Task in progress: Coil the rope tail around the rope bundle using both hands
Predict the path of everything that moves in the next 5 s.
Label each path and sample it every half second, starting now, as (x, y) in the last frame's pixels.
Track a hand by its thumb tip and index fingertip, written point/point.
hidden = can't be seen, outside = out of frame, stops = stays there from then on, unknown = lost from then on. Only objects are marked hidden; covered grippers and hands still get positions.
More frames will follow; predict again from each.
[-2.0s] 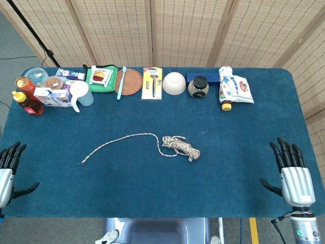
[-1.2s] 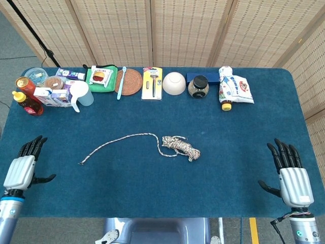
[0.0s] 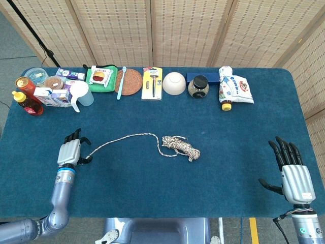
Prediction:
left robot hand: (92, 158)/(90, 144) (95, 157)/(94, 144) (94, 152)/(95, 145) (96, 151)/(96, 148) (96, 151)/(95, 148) (96, 151)/(96, 148) (95, 151)/(95, 148) (93, 147)/(93, 144) (92, 136)/(92, 133) (96, 129)/(96, 125) (94, 126)/(95, 123)
right robot hand: (259, 179)/(270, 142) (260, 179)/(270, 141) (260, 179)/(270, 141) (260, 179)/(270, 141) (261, 179)/(271, 141) (261, 179)/(271, 141) (260, 179)/(271, 141) (257, 179)/(266, 141) (241, 177)/(245, 138) (207, 170)/(204, 133) (189, 168)/(184, 133)

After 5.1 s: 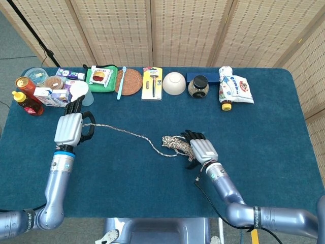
speckled rope bundle with tail: (173, 144) (173, 144) (173, 144) (173, 146) (171, 148) (166, 147) (163, 148) (154, 155) (142, 164) (143, 164) (140, 168)
left robot hand: (93, 126)/(94, 123) (87, 124)/(88, 121) (84, 123)/(85, 120) (83, 123)/(85, 120) (87, 125)/(89, 122) (95, 126)/(97, 123) (104, 118)/(106, 114) (115, 102)/(117, 98) (125, 91)/(127, 88) (136, 90)/(138, 87) (140, 87)/(142, 84)
right robot hand: (186, 168)/(181, 134) (186, 165)/(181, 135) (187, 162)/(182, 137) (187, 160)/(185, 140) (184, 157)/(183, 141) (179, 154)/(177, 139) (175, 154)/(172, 140) (167, 161)/(164, 148) (154, 171)/(152, 156) (154, 171)/(152, 157) (150, 175)/(148, 160)

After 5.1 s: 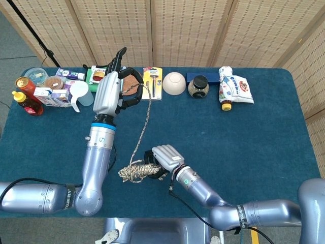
speckled rope bundle with tail: (139, 169) (138, 159) (139, 146) (144, 132) (152, 119) (155, 115) (155, 121) (150, 132) (144, 142) (137, 149) (137, 148)
left robot hand: (141, 86)/(142, 83) (132, 92)/(134, 89) (124, 98)/(126, 95) (120, 106)/(122, 103) (113, 112)/(115, 109) (113, 117)/(115, 114) (127, 129)/(129, 126) (136, 123)/(138, 120) (141, 115)/(143, 112) (140, 110)/(143, 105) (135, 113)/(135, 99)
right robot hand: (149, 176)/(147, 161) (147, 166)/(146, 151) (146, 155)/(148, 140) (150, 142)/(153, 128) (157, 129)/(161, 115) (159, 124)/(165, 112) (160, 129)/(165, 117) (155, 140)/(159, 127) (149, 149)/(151, 136) (143, 157)/(144, 143) (142, 155)/(143, 141)

